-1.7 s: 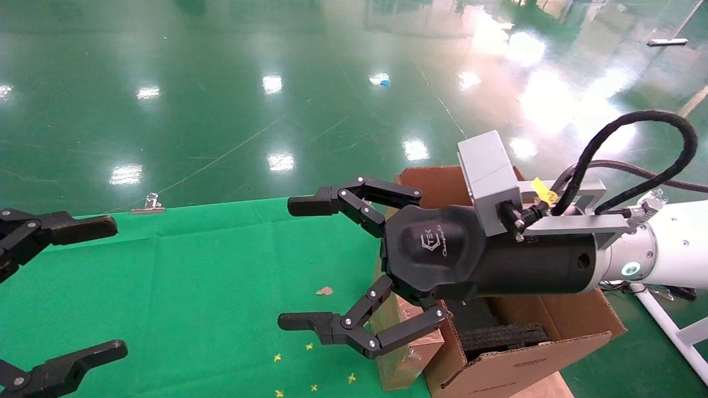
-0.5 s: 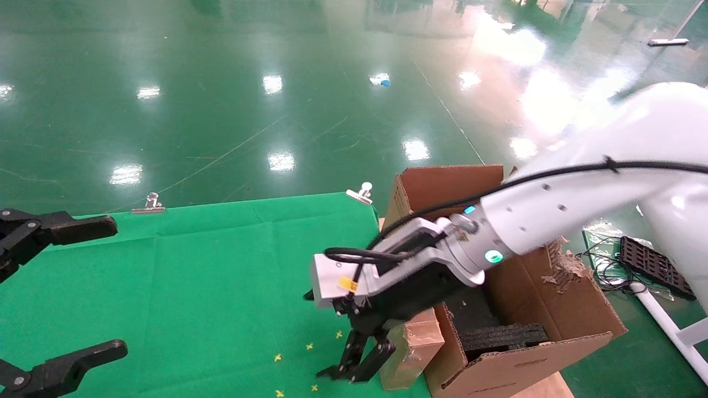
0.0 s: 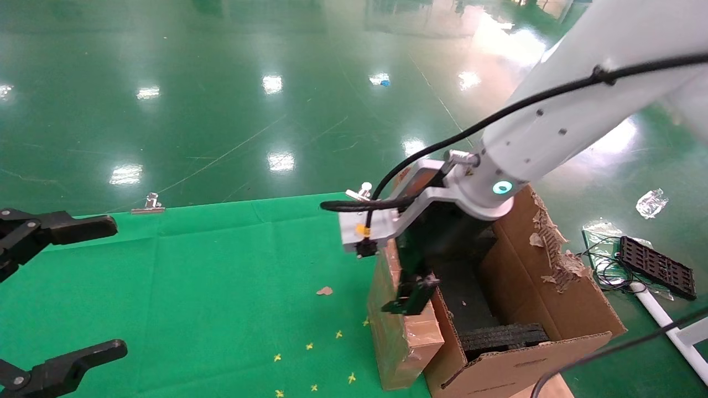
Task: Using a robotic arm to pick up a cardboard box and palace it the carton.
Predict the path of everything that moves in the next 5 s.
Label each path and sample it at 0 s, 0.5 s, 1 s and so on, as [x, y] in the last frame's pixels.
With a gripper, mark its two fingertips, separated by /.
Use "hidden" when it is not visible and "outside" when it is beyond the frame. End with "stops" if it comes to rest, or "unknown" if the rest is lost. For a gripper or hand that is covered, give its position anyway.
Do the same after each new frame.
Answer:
small brown cardboard box: [403, 313] [403, 313] [403, 313] [403, 313] [403, 313] [404, 313] [404, 313] [406, 242] [455, 149] [530, 195] [536, 241]
robot's left gripper: outside/[25, 280] outside/[25, 280] outside/[25, 280] outside/[25, 280] outside/[25, 280] outside/[26, 280] [41, 389]/[36, 286] [57, 357]/[53, 304] [62, 335]/[61, 321] [62, 331]/[61, 325] [61, 342]/[59, 315]
robot's right gripper: [380, 319]/[368, 266] [425, 315]/[412, 264] [422, 318]/[414, 266] [395, 310]/[420, 276] [386, 310]/[418, 285] [388, 318]/[418, 292] [396, 319]/[418, 300] [387, 257]/[396, 248] [461, 148]/[469, 143] [525, 198]/[533, 195] [539, 236]/[548, 234]

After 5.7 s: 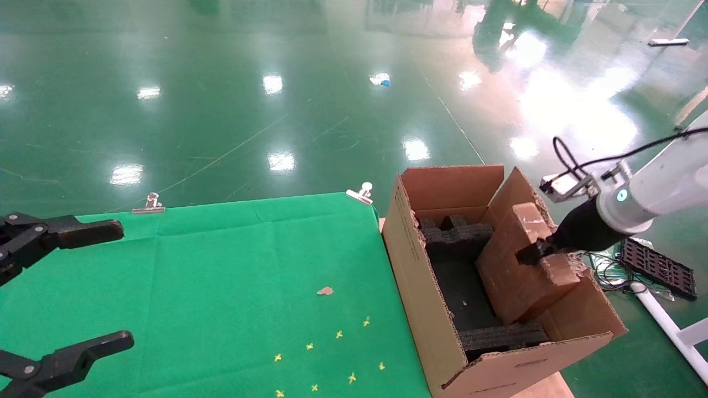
small brown cardboard box: [527, 264] [519, 272] [516, 274] [499, 294] [488, 306] stops
robot's left gripper: [44, 384]/[39, 288] outside/[27, 281] stops
robot's right gripper: [528, 263]/[536, 261] [516, 279]/[523, 277] [516, 277]/[524, 275] [513, 270]/[530, 265] [501, 203]/[528, 194] [497, 151]/[529, 137] [435, 170]/[460, 153] [362, 203]/[383, 178] [316, 235]/[331, 194] [296, 286]/[304, 215] [295, 335]/[297, 239]

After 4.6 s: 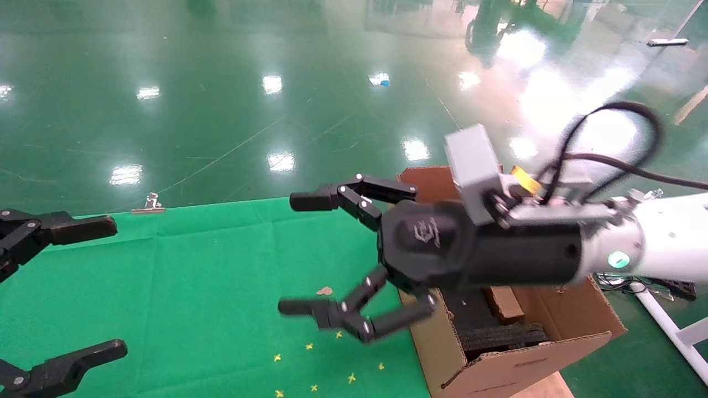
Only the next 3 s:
robot's right gripper: [295, 301]/[301, 222] [296, 335]/[297, 239] [295, 326]/[298, 235] stops

